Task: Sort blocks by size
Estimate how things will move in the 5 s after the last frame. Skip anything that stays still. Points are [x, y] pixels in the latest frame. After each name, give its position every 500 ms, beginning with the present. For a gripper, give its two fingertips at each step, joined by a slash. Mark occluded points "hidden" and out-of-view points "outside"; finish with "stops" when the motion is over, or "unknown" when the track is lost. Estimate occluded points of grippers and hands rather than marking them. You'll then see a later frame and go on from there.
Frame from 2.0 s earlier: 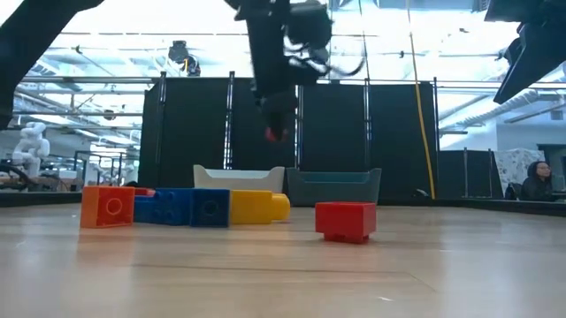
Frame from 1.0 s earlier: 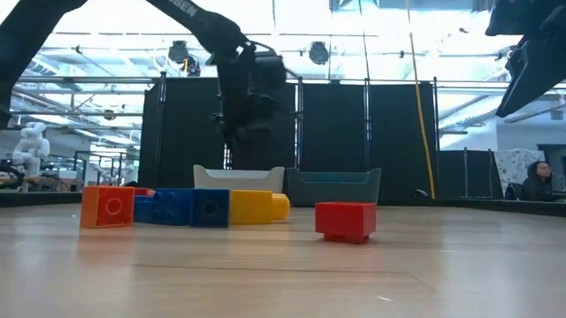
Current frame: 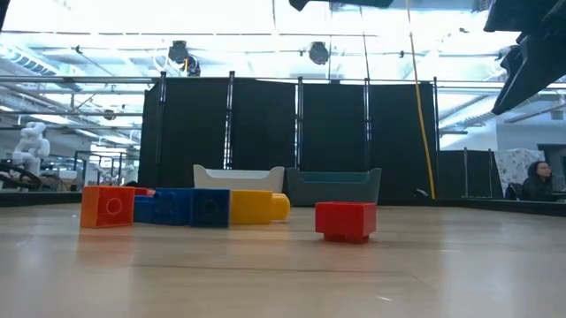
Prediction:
small red block: [346, 222] [346, 222] [346, 222] [346, 222] [346, 222] [341, 193] [328, 123] [266, 112] [239, 146] hidden hidden
robot's left gripper: outside [357, 96]/[360, 82] [368, 126]/[366, 111] [385, 173]/[382, 163] [374, 208]/[370, 197] [369, 216]/[367, 210] [355, 115]/[355, 106] [253, 120]/[259, 123] [238, 142]/[248, 142] [242, 146]/[255, 147] [223, 150]/[201, 154]

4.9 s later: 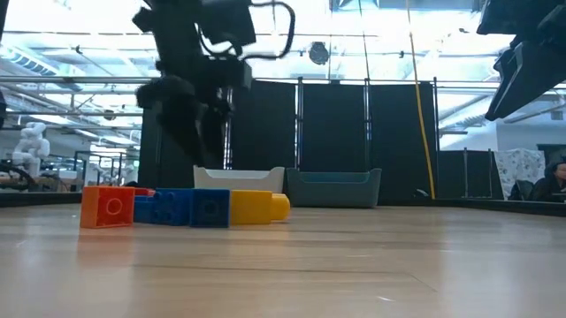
large red block: [127, 201] [127, 201] [90, 201] [52, 201] [37, 201] stops
large red block: hidden hidden hidden [264, 205] [274, 206] [278, 206] [307, 206] [314, 206] stops
long green block: hidden hidden hidden hidden hidden [230, 200] [272, 199] [282, 199] stops
robot's left gripper: [223, 154]/[205, 156] [206, 171]/[170, 182] [226, 185]/[191, 203] [239, 178]/[203, 200] [243, 190]/[207, 211] [233, 200]/[212, 213] [274, 131]/[270, 139] [259, 115]/[259, 115] [276, 134]/[275, 135] [279, 158]/[276, 163] [273, 190]/[268, 198]

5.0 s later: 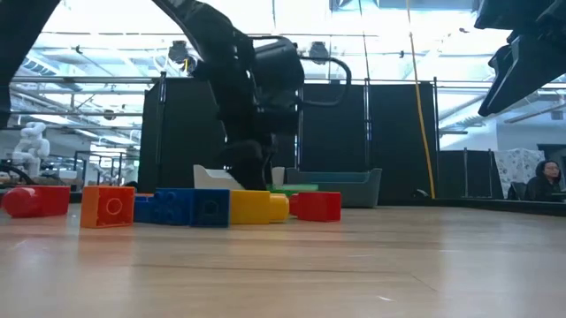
large red block: [37, 201] [37, 201] [37, 201] [37, 201] [37, 201] [37, 201] [37, 201] [37, 201] [36, 201] [34, 202] [60, 194]
long green block: [279, 198] [276, 199] [267, 157] [90, 59] hidden hidden hidden hidden hidden hidden hidden
robot's left gripper: [273, 190]/[268, 198] [270, 196]/[265, 203] [273, 160]/[267, 164] [85, 56]/[58, 36] outside outside outside [86, 108]/[109, 116] [30, 157]/[60, 169] [34, 184]/[68, 193] [42, 206]/[65, 210]
robot's right gripper: [491, 112]/[483, 114] [490, 111]/[482, 114] [490, 111]/[482, 114] [484, 109]/[477, 111] [476, 102]/[471, 106] [473, 99]/[468, 104] stops

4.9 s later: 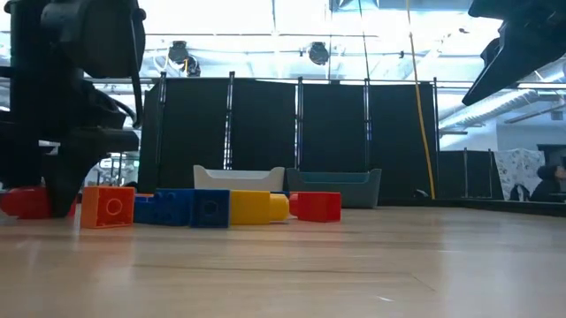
large red block: [37, 202] [150, 161] [264, 120] [310, 145] [337, 180] [353, 190] stops
small red block: hidden hidden hidden hidden hidden hidden hidden hidden hidden [286, 132] [244, 151]
robot's left gripper: [37, 204]/[67, 211] [123, 176]/[141, 177] [277, 110]/[288, 105] [312, 127]/[321, 122] [317, 129]/[335, 123] [326, 144]/[342, 141] [328, 158]/[348, 159] [323, 197]/[342, 203] [330, 192]/[341, 195] [276, 125]/[286, 127] [242, 147]/[254, 150]

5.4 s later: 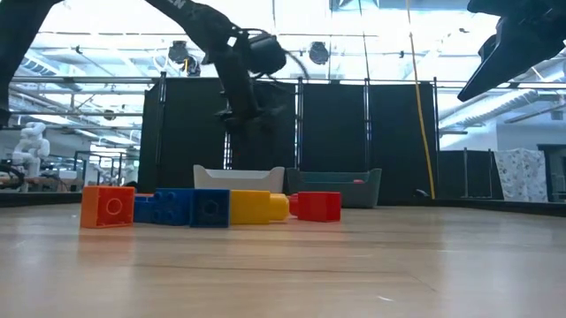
robot's left gripper: [254, 146]/[272, 147] [276, 136]/[298, 134] [277, 187]/[301, 190] [281, 202]/[297, 205] [288, 156]/[301, 157] [234, 135]/[244, 138] [230, 142]/[245, 146] [226, 150]/[225, 152] [225, 167]/[223, 170] [231, 178]/[231, 181] [226, 194]/[224, 197]

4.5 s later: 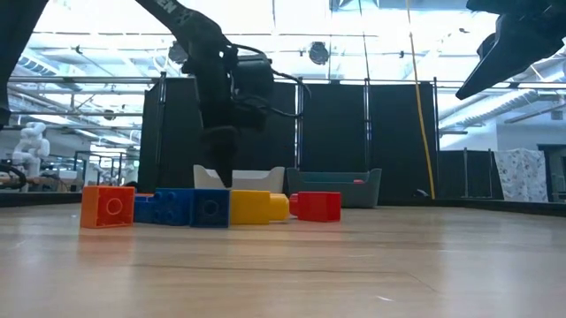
small blue block: hidden hidden [236, 183] [249, 157] hidden hidden hidden hidden hidden hidden hidden
robot's left gripper: [231, 178]/[231, 181] [226, 194]/[224, 197] [226, 192]/[227, 192] [256, 142]/[259, 143] [244, 144]/[252, 147] [253, 149]/[252, 146] [251, 159]/[241, 163] [263, 153]/[256, 159] [267, 146]/[264, 154] [263, 146]/[267, 152] [253, 158]/[247, 164]

